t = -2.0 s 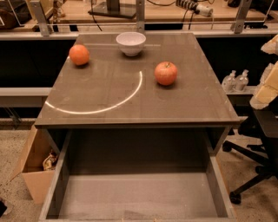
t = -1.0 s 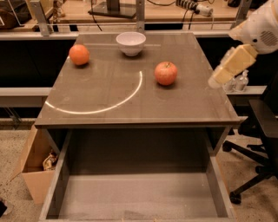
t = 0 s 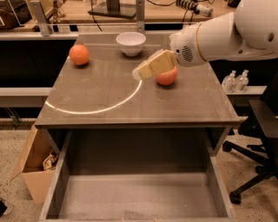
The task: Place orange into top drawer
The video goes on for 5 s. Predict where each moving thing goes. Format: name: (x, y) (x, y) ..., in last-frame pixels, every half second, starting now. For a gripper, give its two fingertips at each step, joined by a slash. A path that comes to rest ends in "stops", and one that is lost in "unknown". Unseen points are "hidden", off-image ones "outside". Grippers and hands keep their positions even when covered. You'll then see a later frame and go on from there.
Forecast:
robot gripper: (136, 75)/(141, 66) (131, 74)/(136, 65) (107, 63)/(112, 54) (83, 55)/(88, 46) (71, 57)/(77, 49) (62, 57)/(69, 49) (59, 54)/(65, 47) (61, 56)/(67, 48) (63, 63)/(71, 54) (62, 64)/(70, 54) (61, 65)/(72, 52)

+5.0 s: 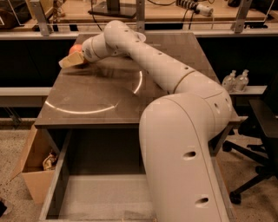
orange: (79, 55) (77, 55) (76, 56) (76, 56) (76, 55) (79, 52) (82, 50) (83, 61) (85, 79) (86, 98) (95, 114)
robot gripper: (61, 65)/(72, 52) (63, 62)/(72, 53) (63, 62)/(71, 53) (64, 61)/(71, 52) (64, 61)/(71, 52) (67, 59)/(74, 49) (69, 57)/(77, 46) (69, 68)/(77, 56) (69, 88)/(78, 75) (70, 107)/(80, 92) (78, 124)/(89, 107)

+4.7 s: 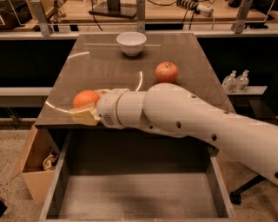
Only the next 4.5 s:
orange: (87, 104) (98, 120) (110, 135) (116, 146) (111, 147) (103, 160) (96, 174) (100, 185) (102, 189) (104, 192)
robot gripper: (70, 114)/(80, 98) (82, 129)/(94, 112) (94, 145)/(107, 125) (100, 156)/(114, 135) (95, 157)/(109, 137) (89, 172)/(101, 151) (84, 187)/(94, 166) (87, 199)/(98, 176) (90, 202)/(100, 181) (91, 205)/(102, 183)

